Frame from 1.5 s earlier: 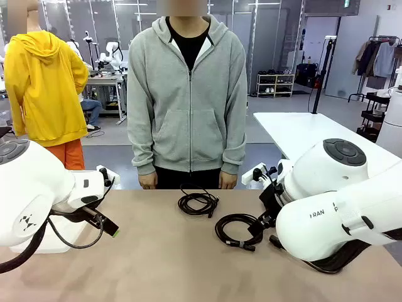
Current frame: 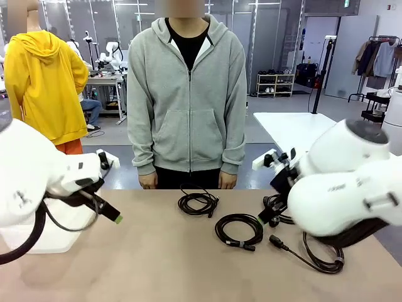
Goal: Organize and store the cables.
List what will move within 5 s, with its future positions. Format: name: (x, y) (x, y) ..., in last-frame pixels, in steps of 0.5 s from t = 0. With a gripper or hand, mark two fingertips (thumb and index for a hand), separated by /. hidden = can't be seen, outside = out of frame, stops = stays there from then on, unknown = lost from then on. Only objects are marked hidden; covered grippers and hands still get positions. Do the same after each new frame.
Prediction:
coiled black power cord: (286, 210) (286, 210) (286, 210) (286, 210) (286, 210) (286, 210) (285, 209) (284, 206) (275, 181) (262, 142) (257, 115)
hand on the left: (156, 184)/(153, 190) (156, 184)/(153, 190) (156, 184)/(153, 190) (156, 184)/(153, 190) (161, 184)/(158, 190) (167, 182)/(163, 188) (175, 177)/(171, 183) (179, 177)/(175, 183) (193, 176)/(190, 182) (215, 172)/(213, 178) (235, 135)/(234, 141)
hand on the right: (220, 186)/(224, 190) (220, 186)/(224, 190) (220, 186)/(224, 190) (220, 186)/(224, 190) (226, 186)/(231, 190) (245, 190)/(251, 194) (283, 200)/(292, 204) (299, 202)/(308, 205) (290, 169)/(293, 174) (272, 117)/(268, 125) (270, 91)/(266, 97)
robot's left gripper: (118, 220)/(99, 207) (64, 186)/(55, 175) outside outside outside stops
robot's right gripper: (282, 204)/(262, 219) (332, 178)/(320, 193) outside outside outside stops

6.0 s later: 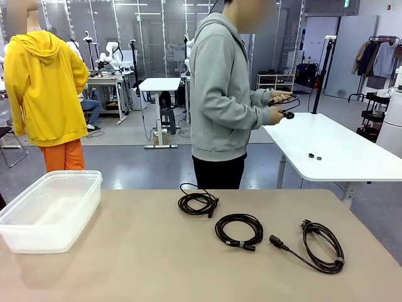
coiled black power cord: (282, 106) (286, 108) (278, 109) (271, 114) (268, 122) (272, 123) (276, 123) (279, 124) (283, 124) (281, 128) (280, 127)
small gray velcro strap: (311, 155) (311, 155) (311, 155) (311, 155) (311, 155) (311, 155) (309, 151) (297, 132) (285, 112) stops
hand on the left: (281, 111)/(284, 116) (291, 105)/(291, 115) (286, 105)/(289, 114) (295, 106)/(290, 114) (288, 114)/(289, 120) (298, 137)/(301, 141) (303, 152)/(308, 154) (294, 132)/(297, 136) (285, 113)/(285, 118) stops
hand on the right: (291, 94)/(287, 99) (276, 100)/(279, 104) outside outside outside outside outside outside (278, 108)/(280, 113) stops
robot's right gripper: outside outside/(401, 202) (384, 211)/(369, 221) (369, 227)/(347, 233) (363, 238)/(338, 243) (357, 249)/(330, 252) (357, 256)/(328, 257) (357, 257)/(329, 258) (351, 259)/(332, 261) (345, 258)/(339, 258) (345, 258)/(340, 258)

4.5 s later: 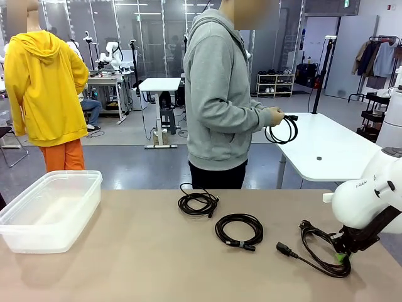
black power cord with long loose end: (320, 250) (320, 250) (326, 240) (339, 221) (305, 217) (242, 203) (187, 232) (156, 233) (165, 242) (168, 262) (169, 265)
small gray velcro strap: (283, 114) (285, 113) (287, 106) (290, 105) (285, 104) hidden hidden hidden hidden hidden hidden
hand on the left: (281, 111)/(284, 116) (284, 112)/(287, 116) (287, 106)/(290, 108) (291, 104)/(294, 106) (288, 106)/(292, 108) outside outside outside outside (288, 105)/(292, 109) (290, 104)/(295, 109)
hand on the right: (278, 108)/(281, 113) (277, 109)/(282, 113) (279, 104)/(284, 109) (281, 103)/(287, 108) (280, 103)/(285, 106) outside outside outside outside (281, 103)/(286, 106) (281, 103)/(286, 105)
robot's right gripper: (345, 258)/(339, 258) (345, 258)/(340, 258) (351, 240)/(346, 241) (360, 213)/(355, 214) (333, 204)/(329, 206) (262, 182)/(258, 184) (205, 209)/(201, 211) (170, 212)/(166, 214) (175, 218)/(171, 218) (185, 253)/(175, 255) (190, 242)/(173, 246)

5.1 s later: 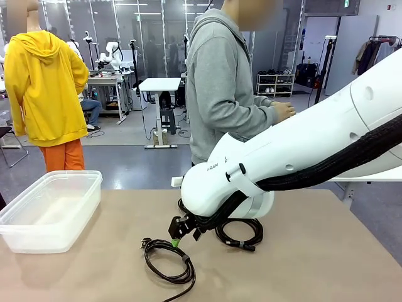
hand on the left: (290, 104)/(295, 109) (290, 102)/(294, 111) (288, 100)/(294, 109) (287, 99)/(293, 108) (287, 100)/(292, 107) (288, 100)/(291, 103) (287, 99)/(291, 106) (287, 102)/(292, 109) (289, 107)/(293, 114) (290, 113)/(294, 119) (290, 110)/(294, 116)
robot's left gripper: outside outside outside outside outside outside (40, 172)/(38, 161) (133, 217)/(123, 199) (139, 223)/(129, 204) (148, 227)/(137, 207) (192, 235)/(174, 217)
robot's right gripper: (192, 240)/(173, 244) (220, 225)/(194, 231) (286, 226)/(263, 234) (374, 212)/(356, 220) outside outside stops

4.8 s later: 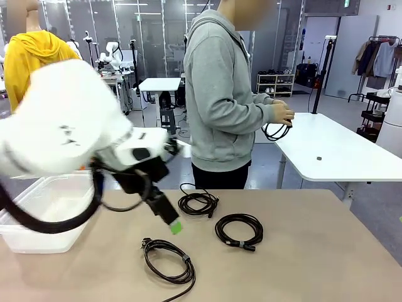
coiled black power cord: (276, 126) (276, 126) (280, 129) (284, 131) (288, 133) (285, 141) (285, 153) (283, 160) (279, 167) (303, 204) (316, 229)
small gray velcro strap: hidden hidden hidden hidden (290, 133) (285, 142) (283, 154) (282, 160) (283, 169) (313, 211) (330, 239)
hand on the left: (290, 111)/(293, 117) (291, 109)/(294, 115) (290, 117)/(294, 123) (290, 125)/(294, 131) (290, 133)/(293, 139) (281, 140)/(287, 147) (276, 148)/(285, 159) (279, 154)/(284, 164) (261, 161)/(259, 176) outside outside
hand on the right: (283, 103)/(288, 109) (283, 102)/(288, 108) (283, 111)/(288, 115) (283, 119)/(288, 123) (283, 128)/(288, 130) (289, 136)/(295, 140) (290, 152)/(296, 155) (285, 158)/(293, 162) (291, 164)/(300, 166) (313, 197)/(323, 198) (320, 212)/(333, 215)
robot's left gripper: (178, 229)/(162, 212) (195, 241)/(177, 221) (191, 249)/(173, 229) (191, 249)/(173, 229) (191, 251)/(173, 232) (191, 254)/(167, 238) (194, 247)/(163, 244) (200, 254)/(168, 254) (198, 253)/(166, 255) (198, 255)/(167, 259) (202, 255)/(172, 261)

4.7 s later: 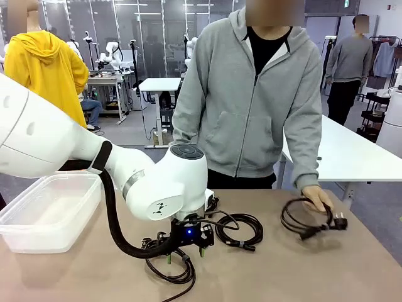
black power cord with long loose end: (169, 266) (169, 266) (169, 263) (168, 257) (167, 250) (166, 246) (165, 245) (147, 235) (102, 208) (61, 186) (32, 182)
coiled black power cord: (312, 218) (318, 236) (322, 246) stops
thin coiled black cable: (198, 202) (198, 202) (198, 202) (198, 202) (198, 202) (198, 202) (198, 202) (199, 200) (203, 196) (209, 186) (225, 154)
small gray velcro strap: (325, 227) (333, 246) (338, 258) stops
hand on the left: outside outside outside outside outside outside (217, 168)/(214, 176) (214, 161)/(210, 168) (212, 173)/(209, 180) (213, 175)/(209, 182) (220, 138)/(217, 147)
hand on the right: (322, 210)/(332, 210) (318, 214)/(334, 219) (310, 212)/(327, 219) (295, 201)/(308, 207) (280, 191)/(288, 195) (273, 186)/(278, 189) (273, 186)/(278, 189) (264, 181)/(268, 185) (250, 177)/(253, 181) (238, 170)/(243, 177) (237, 148)/(250, 173)
robot's left gripper: (201, 254)/(170, 260) (201, 258)/(173, 265) (196, 259)/(178, 263) (190, 260)/(184, 261) (190, 256)/(186, 257) (189, 233)/(183, 233) (188, 233)/(182, 234) (183, 227)/(177, 227) (135, 179)/(128, 180) (77, 159)/(70, 161) (51, 157)/(45, 159)

